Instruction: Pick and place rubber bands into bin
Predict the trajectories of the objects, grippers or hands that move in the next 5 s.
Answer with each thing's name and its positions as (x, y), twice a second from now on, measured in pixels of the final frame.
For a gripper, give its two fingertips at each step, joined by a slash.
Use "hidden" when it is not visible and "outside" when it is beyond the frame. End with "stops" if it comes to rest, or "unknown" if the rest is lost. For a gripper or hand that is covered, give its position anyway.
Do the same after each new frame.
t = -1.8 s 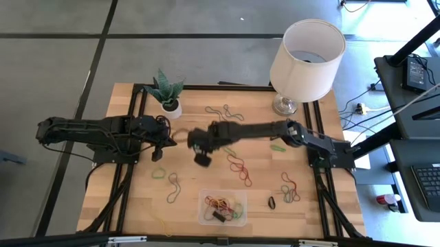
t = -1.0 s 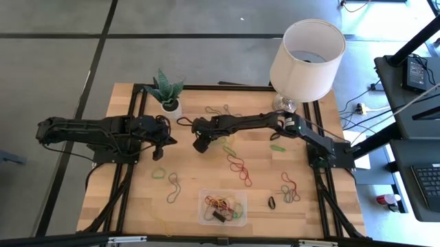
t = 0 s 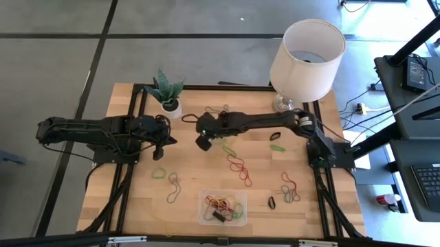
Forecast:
green rubber band: hidden hidden hidden (220, 205) hidden hidden (225, 213) stops
robot's left gripper: (177, 143)/(177, 143) (177, 143)/(177, 143) (177, 143)/(177, 143) (177, 143)/(177, 143) (177, 142)/(177, 143) (177, 143)/(177, 143) (183, 141)/(183, 141) (200, 137)/(200, 137) (216, 122)/(218, 125) (216, 109)/(222, 115) (211, 109)/(218, 113)
robot's right gripper: (207, 131)/(207, 131) (213, 166)/(214, 166) (225, 205)/(225, 205) (223, 209)/(224, 208) (221, 210)/(227, 205) (223, 206)/(226, 202) (239, 179)/(239, 179) (262, 168)/(262, 168) (268, 166)/(268, 166) (267, 163)/(267, 163) (265, 153)/(265, 153)

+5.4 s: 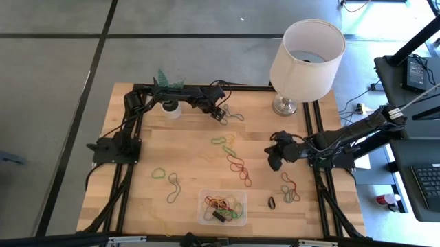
gray rubber band: (217, 115) (217, 115) (218, 116) hidden (215, 163) (213, 189) hidden hidden hidden hidden (210, 203)
robot's left gripper: (209, 112)/(215, 117) (210, 116)/(210, 116) (210, 118)/(210, 118) (214, 129)/(214, 129) (214, 157)/(214, 157) (211, 190)/(211, 190) (212, 204)/(212, 204) (212, 203)/(212, 204) (213, 199)/(213, 206) (202, 194)/(202, 196) (167, 206)/(167, 206)

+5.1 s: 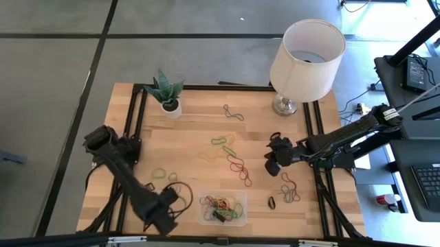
yellow rubber band: hidden (161, 222) hidden hidden hidden hidden hidden hidden (223, 206) stops
robot's left gripper: (160, 208)/(161, 208) (154, 211)/(152, 217) (160, 220)/(156, 226) (162, 223)/(159, 227) (168, 222)/(168, 222) (203, 211)/(203, 211) (231, 213)/(231, 213) (226, 207)/(227, 211) (230, 194)/(232, 198) (233, 183)/(233, 183) (215, 165)/(215, 165)
robot's right gripper: (264, 157)/(264, 157) (262, 157)/(262, 157) (260, 157)/(260, 157) (258, 158)/(258, 157) (258, 161)/(259, 161) (262, 170)/(262, 170) (268, 182)/(268, 182) (275, 189)/(275, 189) (277, 191)/(277, 190) (267, 185)/(267, 184) (254, 168)/(254, 168)

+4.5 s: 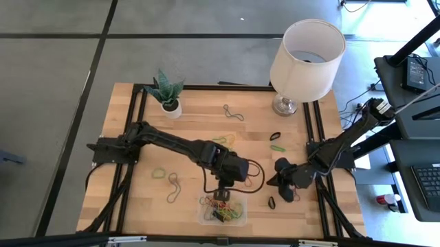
red rubber band: (242, 174) (242, 174) (242, 174) (242, 173) (241, 173) (241, 173) hidden hidden (226, 177) hidden hidden
robot's left gripper: (233, 183)/(233, 183) (215, 165)/(215, 165) (196, 159)/(196, 159) (196, 157)/(196, 157) (197, 152)/(197, 152) (197, 154)/(197, 154) (197, 153)/(197, 153) (192, 154)/(192, 154) (190, 153)/(190, 153) (183, 149)/(183, 149) (180, 148)/(180, 148)
robot's right gripper: (267, 185)/(267, 184) (254, 168)/(254, 168) (244, 173)/(247, 169) (250, 169)/(250, 169) (246, 167)/(246, 165) (245, 172)/(246, 168) (251, 169)/(251, 169) (251, 162)/(251, 162) (227, 181)/(227, 181) (230, 207)/(230, 207) (233, 208)/(235, 206)

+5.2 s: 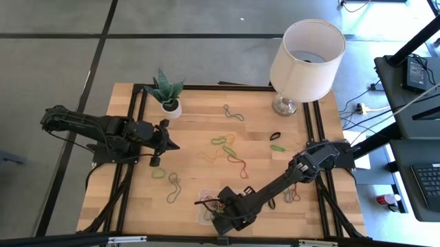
green rubber band: (278, 148) (278, 148) (278, 148) hidden hidden hidden hidden hidden hidden (228, 182) hidden
robot's right gripper: (232, 209)/(237, 205) (229, 204)/(235, 199) (241, 182)/(241, 182) (260, 168)/(260, 168) (276, 156)/(280, 153) (276, 151)/(281, 147) (278, 150)/(279, 150) (279, 152)/(279, 152) (260, 158)/(260, 158) (227, 184)/(227, 184) (220, 202)/(220, 202)

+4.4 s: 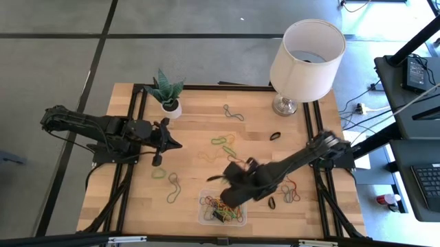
green rubber band: (228, 182) hidden hidden hidden hidden (219, 202) stops
robot's left gripper: (182, 147)/(182, 147) (182, 147)/(182, 148) (181, 149)/(181, 149) (181, 149)/(181, 149) (183, 147)/(182, 149) (199, 151)/(198, 158) (212, 156)/(212, 163) (215, 156)/(215, 163) (211, 156)/(211, 162) (211, 161)/(211, 161) (222, 158)/(222, 158)
robot's right gripper: (232, 180)/(232, 180) (220, 201)/(220, 201) (222, 204)/(222, 203) (222, 206)/(225, 201) (229, 184)/(230, 183) (248, 175)/(248, 175) (268, 168)/(268, 167) (274, 164)/(274, 163) (274, 164)/(274, 163) (274, 162)/(274, 162) (281, 169)/(281, 169)

